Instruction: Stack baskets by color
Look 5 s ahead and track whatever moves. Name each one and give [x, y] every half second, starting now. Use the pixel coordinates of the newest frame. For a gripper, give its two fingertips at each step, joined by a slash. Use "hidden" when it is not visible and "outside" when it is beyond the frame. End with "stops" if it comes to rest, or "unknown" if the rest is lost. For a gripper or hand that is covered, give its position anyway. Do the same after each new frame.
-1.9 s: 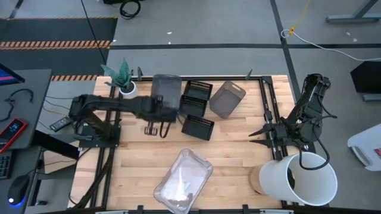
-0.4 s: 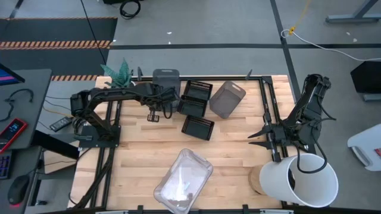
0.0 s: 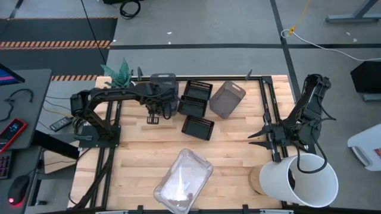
robot's left gripper: [157, 109]/[157, 110] [157, 109]/[157, 112] [159, 106]/[159, 112] [169, 107]/[170, 111] [180, 107]/[181, 111] [199, 103]/[200, 108] [209, 103]/[211, 109] [223, 102]/[224, 109] [220, 107]/[221, 113] [220, 108]/[221, 114] [218, 107]/[218, 113]

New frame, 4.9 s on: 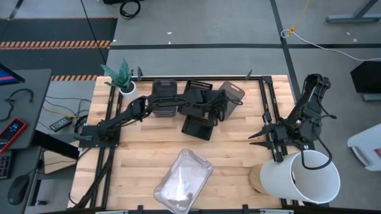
translucent gray basket: [227, 100] [227, 100] [226, 100] [223, 98] [218, 94] [199, 91] [179, 90] [162, 90] [161, 97] [161, 101] [161, 101]
robot's left gripper: [218, 108]/[218, 114] [215, 107]/[216, 113] [214, 108]/[214, 111] [214, 111]/[214, 112] [217, 110]/[217, 110] [197, 108]/[197, 108] [179, 106]/[179, 106] [160, 106]/[160, 106] [161, 112]/[161, 112] [161, 114]/[162, 118] [161, 111]/[163, 117]

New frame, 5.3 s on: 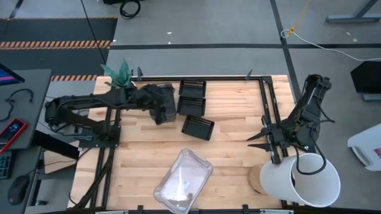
robot's left gripper: [170, 103]/[171, 108] [175, 103]/[176, 108] [172, 107]/[173, 111] [162, 112]/[163, 117] [152, 113]/[153, 117] [149, 116]/[149, 120] [150, 125]/[149, 130] stops
robot's right gripper: [248, 146]/[246, 141] [242, 129]/[242, 125] [229, 116]/[229, 113] [216, 118]/[217, 115] [212, 117]/[212, 114] [212, 120]/[212, 118] [210, 123]/[210, 120] [206, 127]/[206, 125] [207, 126]/[208, 122] [208, 124]/[211, 117] [209, 122]/[211, 115]

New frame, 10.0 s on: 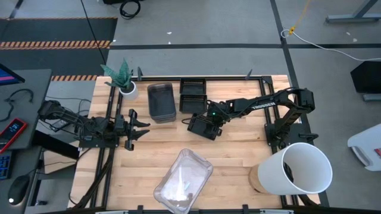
black perforated basket: [204, 127] [207, 127] [207, 127] [206, 127] [203, 121] [198, 108] [192, 97] [192, 94] [193, 91] [193, 87] [193, 87]
black perforated basket: [193, 104] [193, 104] [193, 104] [193, 104] [193, 104] [193, 104] [193, 104] [196, 107] [198, 110] [201, 114] [201, 114]
robot's right gripper: [213, 122]/[213, 122] [216, 122]/[216, 122] [216, 122]/[217, 122] [217, 123]/[217, 123] [215, 117]/[215, 116] [207, 101]/[207, 101] [198, 91]/[198, 91] [206, 99]/[206, 99] [209, 105]/[209, 101] [203, 85]/[204, 81] [203, 81]/[208, 76]

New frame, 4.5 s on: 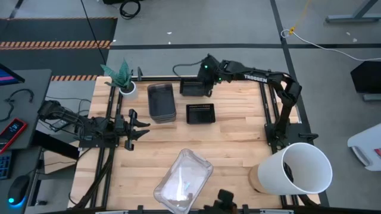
robot's right gripper: [203, 85]/[204, 81] [203, 81]/[208, 76] [202, 84]/[208, 80] [203, 87]/[209, 84] [194, 75]/[199, 72] [184, 63]/[187, 56] [205, 39]/[209, 30] [195, 59]/[198, 52] [187, 84]/[189, 78] [195, 93]/[196, 87] [198, 97]/[199, 91]

